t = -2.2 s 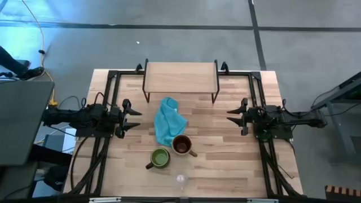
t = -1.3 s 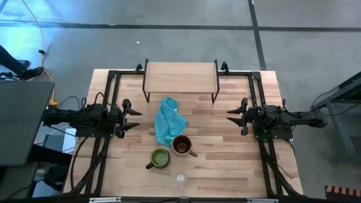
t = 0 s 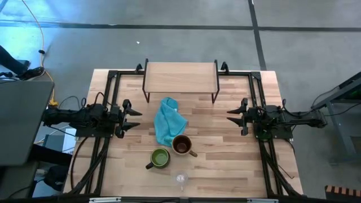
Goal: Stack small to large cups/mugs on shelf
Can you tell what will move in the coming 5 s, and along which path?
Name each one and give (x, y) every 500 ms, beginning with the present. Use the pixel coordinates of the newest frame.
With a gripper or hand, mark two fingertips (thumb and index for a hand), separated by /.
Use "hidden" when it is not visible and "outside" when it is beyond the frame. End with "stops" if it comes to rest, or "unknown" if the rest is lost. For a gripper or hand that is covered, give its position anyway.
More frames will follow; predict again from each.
robot's left gripper: (142, 115)/(140, 123) (142, 115)/(140, 118) (142, 111)/(139, 113) (142, 113)/(139, 114) (143, 114)/(140, 115) (132, 113)/(124, 114) (135, 122)/(126, 125) (149, 146)/(143, 154) (167, 149)/(165, 159) (181, 157)/(180, 167) (183, 165)/(183, 175)
robot's right gripper: (227, 118)/(227, 113) (228, 115)/(228, 112) (231, 112)/(229, 110) (230, 111)/(229, 109) (230, 111)/(229, 109) (230, 111)/(229, 109) (230, 111)/(229, 108) (230, 111)/(229, 108) (230, 111)/(229, 108) (228, 114)/(228, 110) (228, 116)/(227, 113)

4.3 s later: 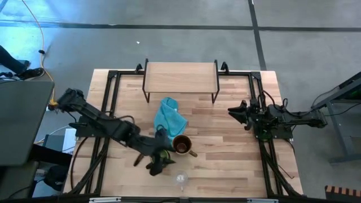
robot's left gripper: (177, 153)/(177, 163) (181, 161)/(181, 171) (181, 162)/(181, 172) (179, 165)/(179, 175) (182, 168)/(182, 178) (182, 168)/(183, 177) (180, 167)/(181, 177) (180, 169)/(181, 175) (181, 170)/(181, 171) stops
robot's right gripper: (229, 113)/(228, 110) (228, 114)/(227, 111) (228, 118)/(227, 115) stops

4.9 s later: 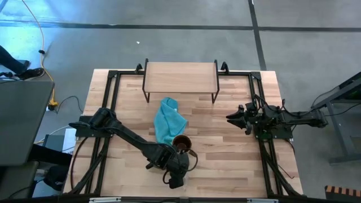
small clear plastic cup: (181, 179) hidden hidden hidden hidden (174, 120) (170, 101) (168, 91) (164, 81) (161, 72) (160, 71)
human hand: outside outside outside outside outside outside outside outside outside (120, 200)/(113, 195) (121, 194)/(115, 185)
robot's left gripper: (181, 170)/(181, 170) (183, 165)/(183, 165) (183, 157)/(183, 157) (182, 144)/(182, 144) (177, 133)/(177, 133) (174, 111)/(174, 111) (169, 93)/(169, 93) (168, 81)/(168, 81) (165, 69)/(165, 69) (159, 62)/(159, 62) (160, 62)/(160, 62)

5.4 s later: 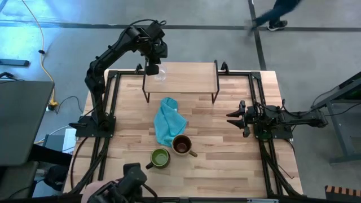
human hand: (124, 190)/(118, 181) (124, 189)/(119, 180) (124, 189)/(119, 179) (124, 187)/(117, 178) (124, 187)/(117, 177) (125, 188)/(116, 176) (125, 188)/(115, 173) (126, 189)/(114, 171) stops

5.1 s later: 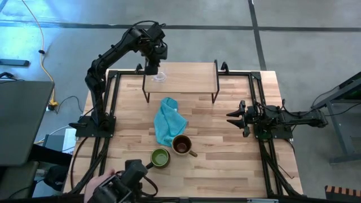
human hand: (126, 188)/(113, 170) (132, 188)/(115, 170) (130, 191)/(112, 175) (130, 193)/(111, 180) outside outside outside outside outside outside outside

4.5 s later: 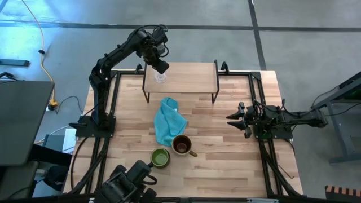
robot's left gripper: (155, 66)/(157, 68) (155, 63)/(158, 65) (152, 52)/(154, 54) (145, 46)/(148, 48) (141, 46)/(144, 49) (140, 49)/(141, 52) (143, 41)/(145, 45) (149, 54)/(148, 59) (147, 58)/(145, 62) (141, 70)/(138, 73) (141, 91)/(137, 94)
robot's right gripper: (227, 123)/(226, 118) (227, 123)/(226, 118) (227, 123)/(226, 118) (227, 123)/(226, 118) (227, 122)/(226, 118) (228, 120)/(227, 116) (228, 118)/(227, 114) (235, 111)/(234, 106) (241, 107)/(240, 102) stops

